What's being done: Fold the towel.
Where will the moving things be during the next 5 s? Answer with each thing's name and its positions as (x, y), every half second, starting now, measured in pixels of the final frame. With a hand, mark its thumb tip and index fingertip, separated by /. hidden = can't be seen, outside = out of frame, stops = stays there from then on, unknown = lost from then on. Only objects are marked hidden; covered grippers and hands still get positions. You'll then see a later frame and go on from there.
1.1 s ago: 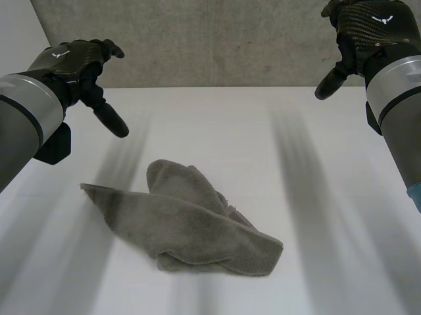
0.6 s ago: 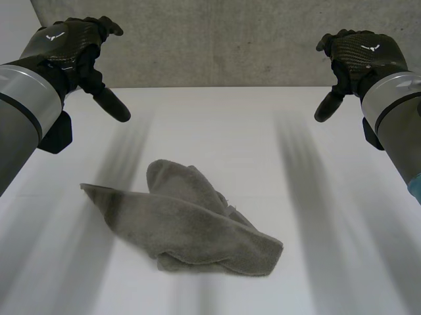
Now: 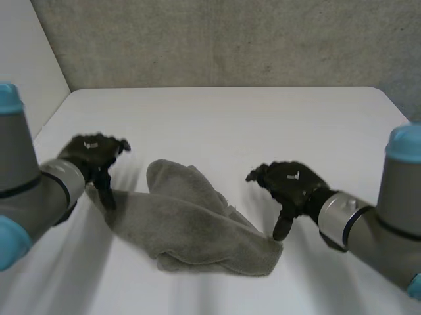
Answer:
gray towel: (187, 222) (187, 222) (179, 163) (201, 167) (199, 185) (201, 184) (207, 112) (218, 156) (215, 101) (215, 131) (220, 153)
left robot hand: (111, 207)/(128, 149) (120, 228)/(129, 196) (111, 141)/(114, 117) (114, 171)/(120, 153) (112, 207)/(119, 185) (110, 206)/(116, 184) (50, 104)/(59, 73) (107, 133)/(114, 117) (109, 138)/(114, 119) (109, 161)/(117, 139) (111, 199)/(121, 172)
right robot hand: (278, 237)/(248, 179) (249, 263)/(224, 214) (246, 125)/(231, 97) (274, 207)/(241, 178) (293, 217)/(258, 177) (301, 193)/(272, 168) (391, 39)/(377, 19) (337, 104)/(317, 80) (328, 133)/(312, 110) (336, 154)/(319, 130) (348, 190)/(332, 163)

